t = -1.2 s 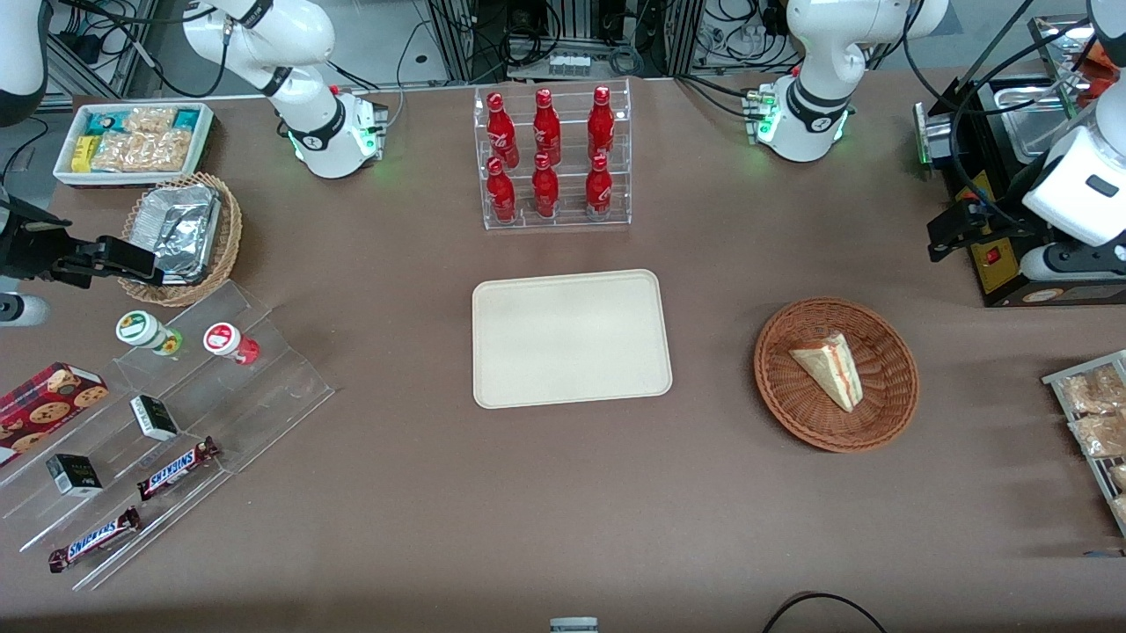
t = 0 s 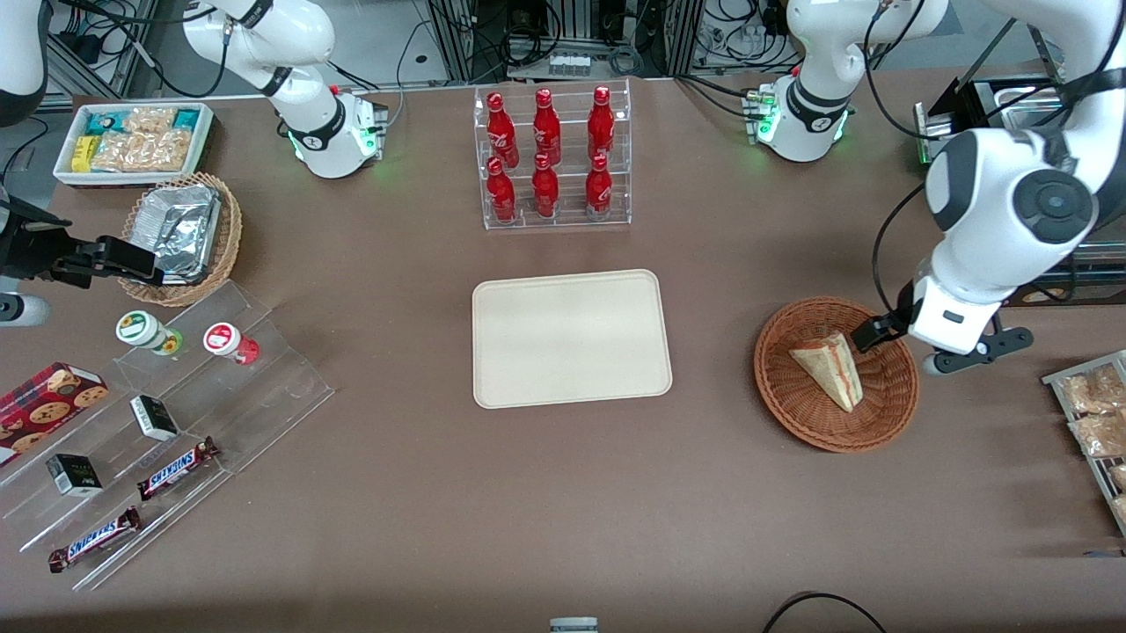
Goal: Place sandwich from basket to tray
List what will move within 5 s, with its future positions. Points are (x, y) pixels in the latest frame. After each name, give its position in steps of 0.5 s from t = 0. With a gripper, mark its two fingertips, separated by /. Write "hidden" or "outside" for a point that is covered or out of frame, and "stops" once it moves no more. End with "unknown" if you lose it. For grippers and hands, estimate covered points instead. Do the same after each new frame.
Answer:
triangular sandwich: (830, 369) (830, 369) (830, 369) (830, 369) (824, 369) (788, 370) (752, 371) (690, 364) (596, 349) (568, 342) (565, 338)
gripper: (862, 347)/(915, 329) (818, 362)/(858, 337) (811, 358)/(850, 333) (813, 356)/(853, 332) (809, 365)/(845, 344) (824, 360)/(838, 352) (803, 349)/(811, 345) (659, 325)/(668, 323) (588, 314)/(596, 313) (561, 310)/(568, 310) (558, 310)/(571, 310)

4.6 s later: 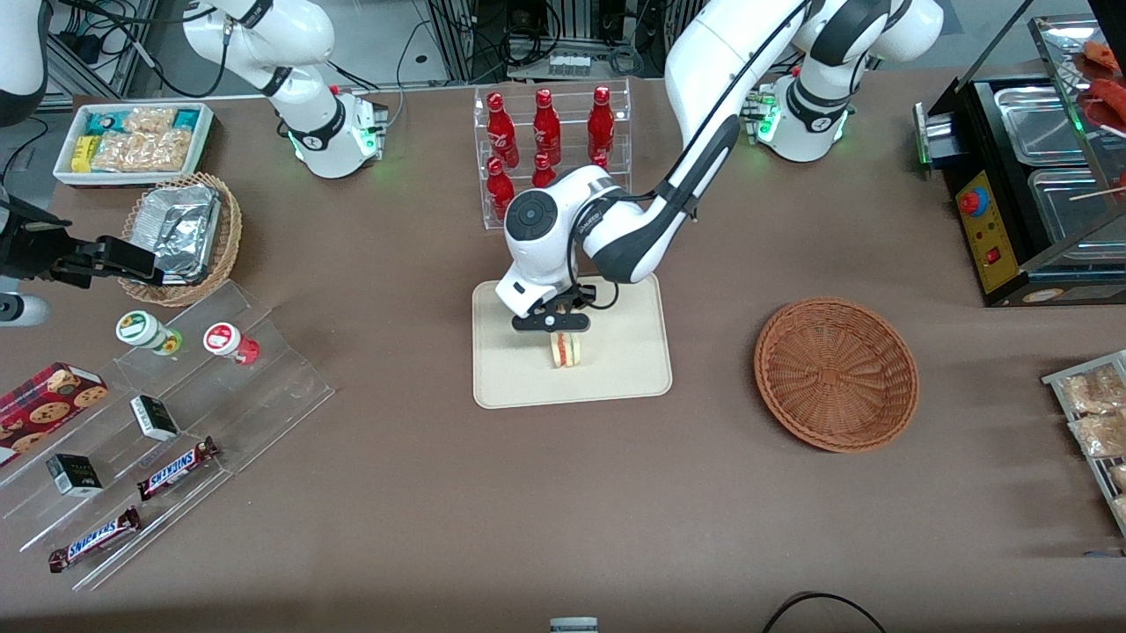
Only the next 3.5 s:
gripper: (561, 311)/(568, 311) (555, 311)/(573, 310) (560, 325)/(610, 320) (671, 317)/(732, 304) (806, 273)/(875, 267) (877, 237)/(949, 232) (896, 253)/(971, 249) (916, 266)/(993, 264)

